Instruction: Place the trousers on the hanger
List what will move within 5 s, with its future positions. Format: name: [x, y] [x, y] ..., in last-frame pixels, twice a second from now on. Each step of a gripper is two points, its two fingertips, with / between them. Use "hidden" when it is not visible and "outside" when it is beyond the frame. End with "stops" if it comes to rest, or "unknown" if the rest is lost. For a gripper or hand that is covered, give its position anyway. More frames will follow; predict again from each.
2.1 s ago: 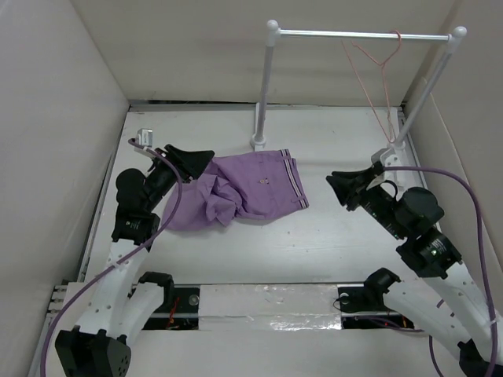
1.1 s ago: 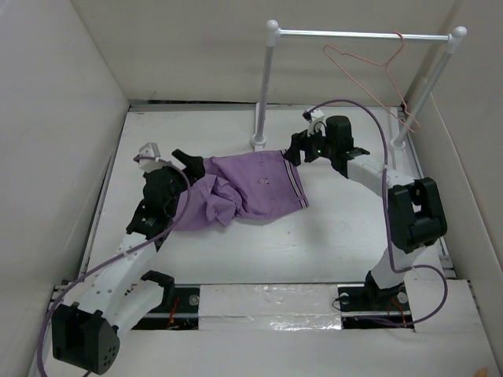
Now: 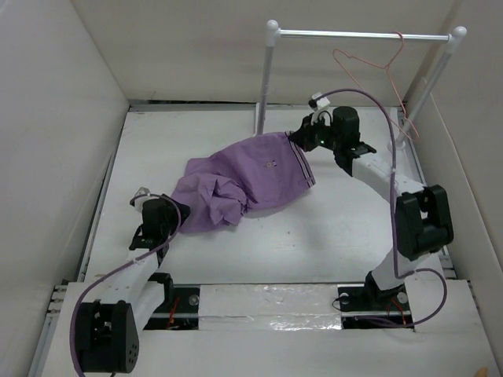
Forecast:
purple trousers: [244, 179] [243, 164] [238, 161] [243, 208] [248, 212] [248, 212] [248, 212] [253, 202] [263, 184] [267, 182] [267, 182]
robot's left gripper: [177, 217]/[186, 207] [177, 156]/[178, 154] [123, 144]/[135, 120] [159, 158]/[165, 152] [194, 126]/[209, 116] [188, 128]/[204, 120] [191, 137]/[206, 130] [185, 147]/[187, 146] [154, 129]/[157, 127] [149, 146]/[163, 136] [137, 177]/[149, 168]
robot's right gripper: [289, 137]/[289, 137] [304, 128]/[304, 128] [328, 175]/[328, 175] [292, 258]/[292, 258] [278, 275]/[284, 254] [324, 207]/[345, 206] [338, 216]/[353, 222] [351, 194]/[351, 194] [379, 161]/[379, 161] stops

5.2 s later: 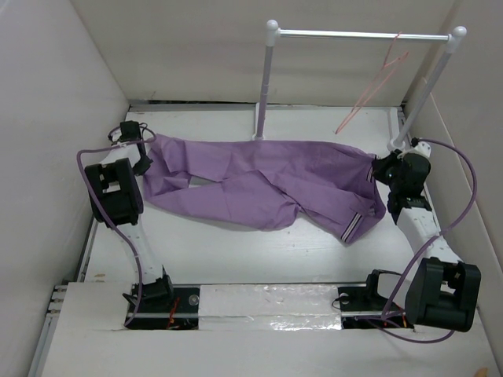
robot's left gripper: [140, 175]/[142, 173] [87, 165]/[93, 154] [104, 182]/[110, 164] [142, 178]/[144, 174] [140, 189]/[143, 182] [138, 185]/[141, 179] [139, 180]/[140, 178] [77, 119]/[78, 116] [96, 137]/[97, 134] [116, 136]/[126, 121] [199, 129]/[201, 127]
robot's right gripper: [376, 161]/[376, 161] [381, 160]/[381, 160] [386, 159]/[386, 159] [385, 159]/[385, 159] [383, 158]/[383, 158] [382, 157]/[382, 157] [382, 157]/[382, 157] [395, 161]/[395, 161] [411, 155]/[411, 155] [390, 141]/[395, 145] [296, 176]/[312, 171]

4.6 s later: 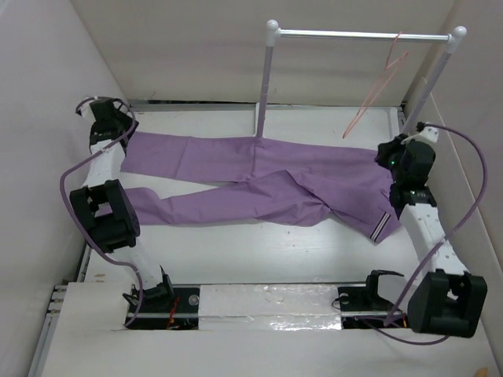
purple trousers: [266, 183] [266, 183] [266, 183] [268, 184] [273, 196] [277, 204] [277, 204] [277, 204] [277, 204] [278, 203] [278, 192]
robot's left gripper: [127, 133]/[134, 123] [202, 133]/[204, 131] [191, 129]/[195, 128] [190, 137]/[195, 136] [189, 138]/[194, 136] [181, 141]/[189, 139] [165, 173]/[172, 169] [136, 203]/[145, 195] [135, 200]/[144, 192] [143, 190]/[144, 189] [122, 124]/[124, 122]
robot's right gripper: [379, 144]/[379, 144] [290, 174]/[306, 168] [284, 172]/[293, 166] [290, 182]/[290, 182] [291, 241]/[291, 241] [294, 279]/[305, 263] [263, 221]/[263, 221] [262, 210]/[265, 205] [261, 214]/[264, 209] [262, 213]/[265, 208] [269, 205]/[273, 200]

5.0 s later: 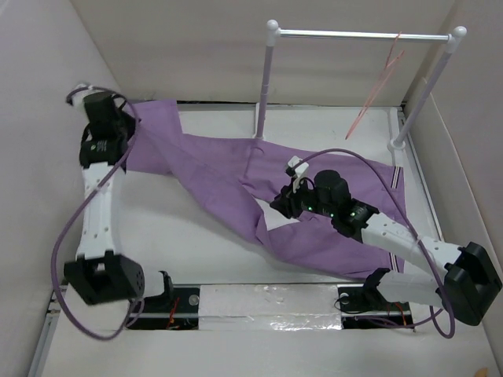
purple trousers: [278, 192] [277, 201] [277, 200] [278, 200] [280, 202] [280, 202] [282, 202] [283, 202] [281, 194] [280, 189] [280, 189]
robot's left gripper: [130, 122]/[132, 120] [118, 218]/[118, 216] [105, 195]/[106, 193] [97, 178]/[97, 175] [114, 151]/[115, 149] [126, 156]/[127, 154] [154, 163]/[156, 163] [153, 163]/[155, 163] [147, 163]/[149, 162] [140, 163]/[143, 162] [142, 161]/[145, 159]
robot's right gripper: [269, 204]/[273, 200] [268, 207]/[268, 207] [238, 235]/[245, 222] [233, 244]/[236, 238] [258, 231]/[269, 219] [380, 176]/[397, 186] [387, 180]/[401, 194] [387, 184]/[398, 194] [375, 162]/[375, 162] [376, 147]/[395, 158] [411, 212]/[415, 217]

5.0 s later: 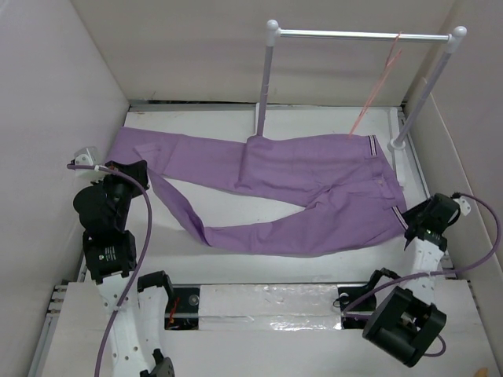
purple trousers: [280, 189] [280, 189] [281, 189] [288, 191] [282, 185] [278, 177] [279, 175] stops
robot's left gripper: [142, 161]/[145, 159] [139, 159]/[141, 158] [136, 160]/[138, 159] [120, 149]/[122, 147] [101, 166]/[103, 164] [99, 163]/[100, 160] [101, 155]/[103, 153] [100, 139]/[102, 136] [118, 162]/[125, 155] [128, 184]/[135, 175] [127, 194]/[134, 184]
robot's right gripper: [411, 213]/[417, 220] [403, 225]/[411, 239] [411, 221]/[411, 221] [448, 207]/[448, 207] [441, 164]/[441, 164] [430, 148]/[430, 148] [420, 144]/[420, 144] [415, 139]/[415, 139] [401, 129]/[417, 142] [394, 153]/[394, 153] [378, 170]/[388, 182]

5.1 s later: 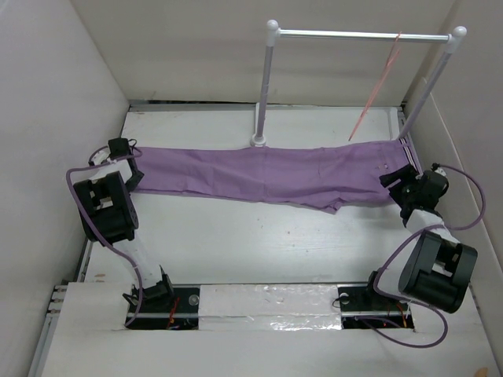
purple trousers: [281, 174] [281, 174] [281, 174] [281, 174] [281, 174] [281, 174] [280, 177] [277, 183] [263, 207] stops
robot's left gripper: [126, 196]/[134, 185] [127, 194]/[131, 188] [128, 188]/[130, 186] [127, 189]/[128, 187] [127, 188]/[128, 187] [128, 187]/[130, 185] [129, 186]/[131, 184] [116, 189]/[118, 188] [105, 220]/[107, 216] [158, 155]/[160, 153] [223, 168]/[225, 167]
robot's right gripper: [381, 176]/[390, 188] [362, 187]/[371, 197] [362, 189]/[368, 196] [349, 190]/[360, 197] [339, 202]/[346, 206] [334, 203]/[341, 206] [335, 208]/[335, 208] [333, 214]/[333, 214] [322, 240]/[333, 241] [352, 208]/[372, 218] [394, 211]/[407, 230]

